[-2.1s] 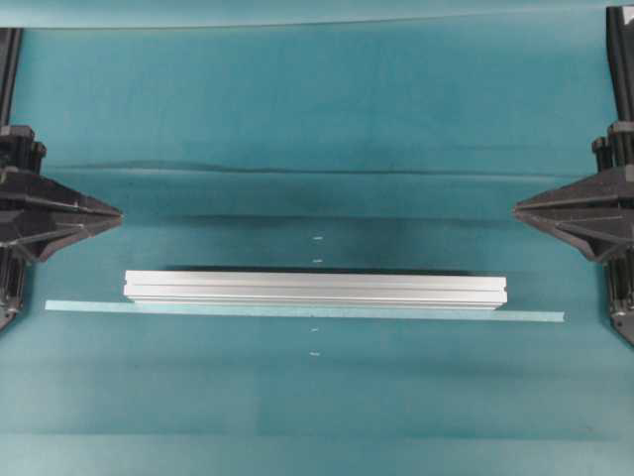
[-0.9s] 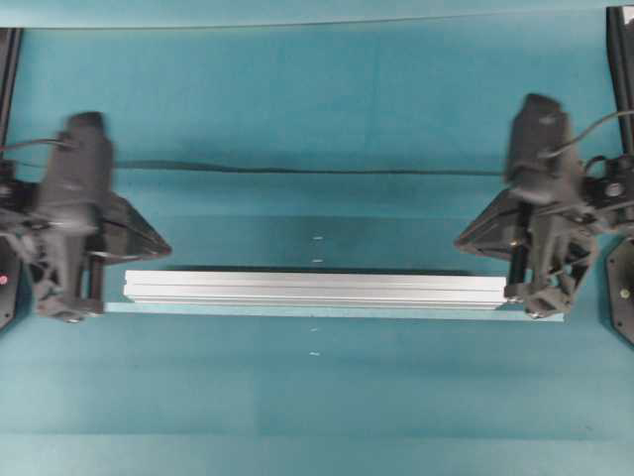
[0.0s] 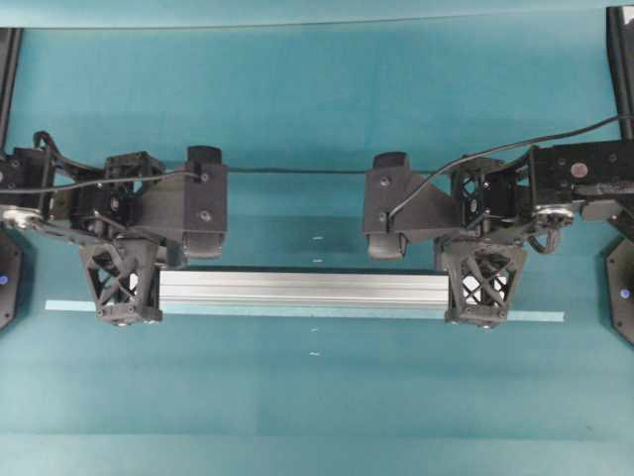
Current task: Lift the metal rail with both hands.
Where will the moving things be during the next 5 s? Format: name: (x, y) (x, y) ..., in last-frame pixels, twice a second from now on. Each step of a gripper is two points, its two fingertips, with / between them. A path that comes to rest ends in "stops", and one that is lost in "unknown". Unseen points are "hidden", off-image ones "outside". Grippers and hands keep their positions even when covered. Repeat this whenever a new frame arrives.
silver metal rail: (315, 289) (315, 289) (315, 289) (315, 289) (315, 289) (315, 289) (315, 289) (315, 289) (316, 289) (316, 285) (316, 261)
robot's left gripper: (194, 259)/(194, 259) (196, 244)/(194, 274) (200, 227)/(195, 300) (200, 239)/(196, 308) (203, 249)/(199, 315) (208, 256)/(205, 320) (211, 261)/(207, 323) (211, 272)/(209, 313) (213, 284)/(211, 304) (209, 283)/(207, 303) (192, 251)/(190, 274)
robot's right gripper: (436, 269)/(436, 269) (429, 269)/(429, 253) (426, 300)/(424, 230) (425, 307)/(424, 238) (430, 323)/(429, 258) (426, 326)/(425, 263) (430, 328)/(430, 269) (428, 323)/(428, 270) (428, 310)/(428, 287) (428, 308)/(428, 285) (441, 285)/(441, 259)

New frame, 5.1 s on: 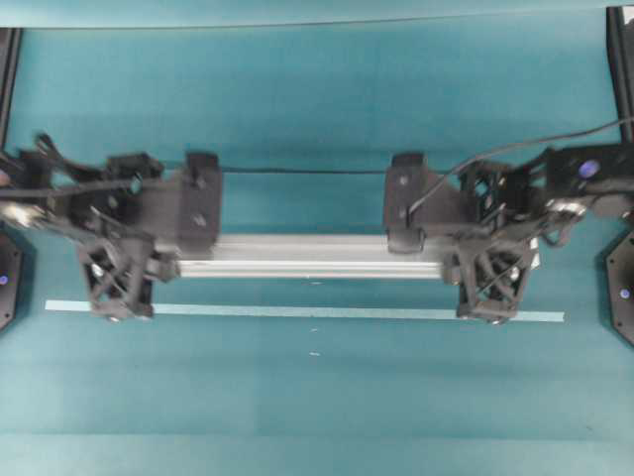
silver metal rail: (316, 256) (318, 232) (318, 208) (319, 184) (320, 176) (323, 196) (324, 230) (319, 251) (314, 272) (314, 279) (315, 285)
robot's left gripper: (187, 242)/(185, 266) (175, 214)/(173, 241) (162, 182)/(160, 212) (161, 155)/(159, 190) (165, 157)/(163, 191) (172, 177)/(169, 209) (195, 222)/(193, 249) (204, 239)/(202, 263) (204, 255)/(201, 278) (206, 266)/(204, 288) (212, 274)/(210, 294)
robot's right gripper: (445, 280)/(446, 254) (462, 262)/(464, 232) (498, 238)/(500, 204) (505, 217)/(506, 179) (503, 218)/(505, 180) (500, 233)/(501, 196) (462, 265)/(465, 234) (451, 283)/(454, 256) (436, 297)/(438, 271) (429, 304)/(431, 279) (425, 309)/(427, 286)

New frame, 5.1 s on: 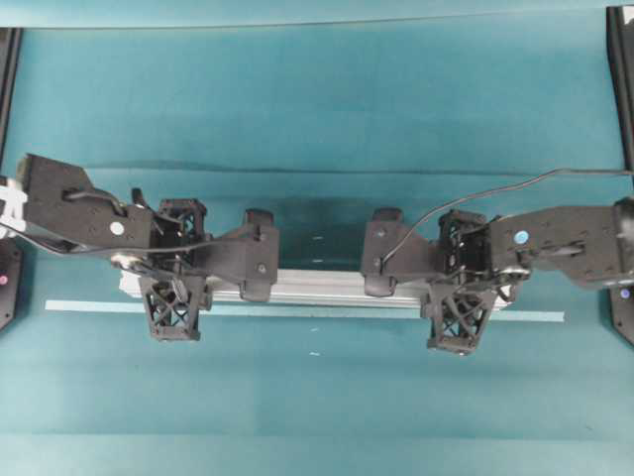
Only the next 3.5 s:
robot's left gripper: (213, 275)/(211, 295) (216, 277)/(214, 298) (217, 278)/(216, 298) (217, 280)/(216, 300) (217, 281)/(216, 302) (220, 282)/(218, 302) (222, 269)/(219, 321) (218, 264)/(213, 323)
robot's right gripper: (424, 310)/(426, 287) (423, 311)/(424, 288) (422, 307)/(423, 284) (422, 308)/(423, 285) (422, 310)/(423, 287) (422, 310)/(423, 287) (416, 328)/(421, 268) (410, 327)/(414, 267)

